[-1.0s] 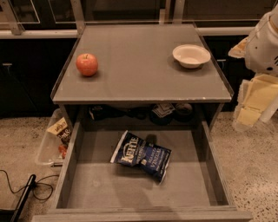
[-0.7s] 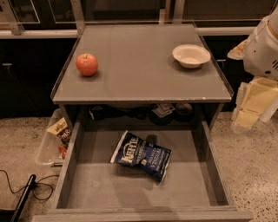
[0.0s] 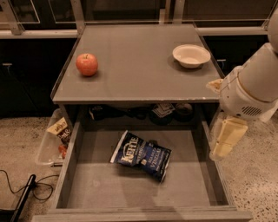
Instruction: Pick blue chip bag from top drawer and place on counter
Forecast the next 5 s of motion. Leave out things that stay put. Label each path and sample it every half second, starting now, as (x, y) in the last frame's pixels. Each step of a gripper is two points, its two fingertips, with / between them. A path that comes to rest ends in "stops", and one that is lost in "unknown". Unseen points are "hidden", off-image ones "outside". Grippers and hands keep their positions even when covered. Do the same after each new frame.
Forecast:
blue chip bag: (142, 155) (142, 155) (142, 155) (142, 155) (142, 155) (142, 155) (142, 155) (141, 153) (139, 148) (137, 152) (135, 154)
robot gripper: (207, 85)/(216, 158) (196, 98)/(201, 168) (185, 111)/(186, 178) (175, 117)/(173, 179) (164, 123)/(159, 180) (157, 128)/(151, 181) (158, 131)/(151, 180) (157, 137)/(152, 175) (153, 148)/(150, 162) (152, 150)/(151, 157) (152, 152)/(151, 159)

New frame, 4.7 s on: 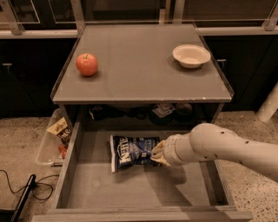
blue chip bag: (137, 153) (135, 155) (130, 153) (125, 142) (124, 125) (126, 108) (131, 83) (137, 60) (144, 53) (144, 60) (145, 67)
robot gripper: (152, 151)/(151, 158) (152, 153)/(151, 159) (151, 148)/(150, 156) (151, 135)/(151, 143) (154, 116)/(155, 125) (158, 97)/(158, 106) (161, 73)/(161, 81) (165, 51)/(165, 59) (169, 46)/(168, 53) (166, 54)/(165, 60) (165, 62)/(164, 67)

